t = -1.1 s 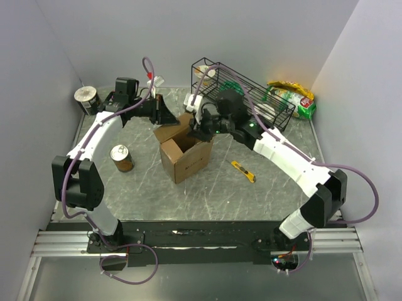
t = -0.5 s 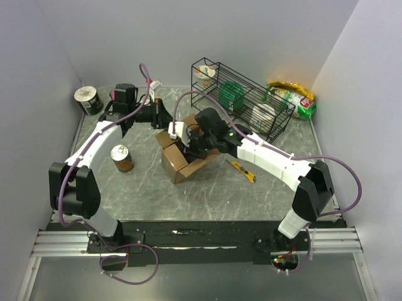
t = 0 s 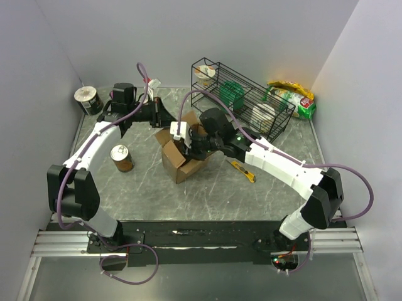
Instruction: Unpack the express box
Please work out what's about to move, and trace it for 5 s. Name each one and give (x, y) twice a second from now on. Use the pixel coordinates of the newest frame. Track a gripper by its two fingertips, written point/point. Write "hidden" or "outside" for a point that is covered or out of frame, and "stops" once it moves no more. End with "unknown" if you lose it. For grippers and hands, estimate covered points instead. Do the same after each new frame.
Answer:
brown cardboard box: (185, 150) (183, 147) (181, 148) (180, 151) (179, 152) (179, 152) (179, 152) (178, 147) (177, 145) (178, 154) (181, 158)
robot's left gripper: (180, 123)/(180, 123) (180, 121)/(180, 121) (178, 120)/(178, 120) (174, 123)/(174, 123) (174, 123)/(174, 123) (173, 123)/(173, 123) (173, 122)/(173, 122) (171, 121)/(171, 121) (172, 120)/(172, 120) (183, 136)/(183, 136) (192, 142)/(192, 142)
robot's right gripper: (181, 156)/(181, 154) (174, 162)/(176, 152) (171, 162)/(175, 151) (168, 150)/(174, 141) (164, 157)/(170, 146) (157, 159)/(163, 148) (156, 161)/(163, 148) (163, 154)/(163, 154) (192, 147)/(197, 139) (198, 163)/(204, 152) (200, 175)/(209, 159)

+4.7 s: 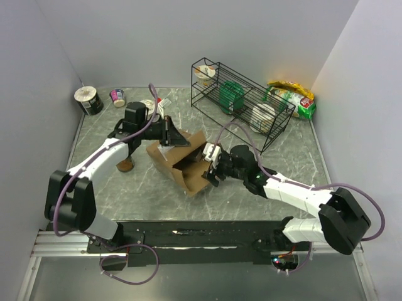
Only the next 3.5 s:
brown cardboard box: (180, 161) (182, 155) (185, 150) (187, 151) (186, 137) (184, 130) (183, 134) (182, 136)
flat silver package: (187, 156) (187, 155) hidden (195, 151) (211, 157) (222, 167) (220, 173) (219, 178)
robot's left gripper: (189, 143)/(189, 143) (193, 139)/(193, 139) (194, 131)/(194, 131) (194, 134)/(194, 134) (185, 122)/(185, 122) (173, 110)/(173, 110) (169, 114)/(168, 104) (146, 81)/(153, 79)
robot's right gripper: (202, 175)/(209, 158) (198, 165)/(207, 152) (188, 151)/(199, 140) (197, 149)/(202, 144) (224, 155)/(229, 146) (226, 169)/(230, 161) (217, 174)/(222, 160) (222, 131)/(239, 116)

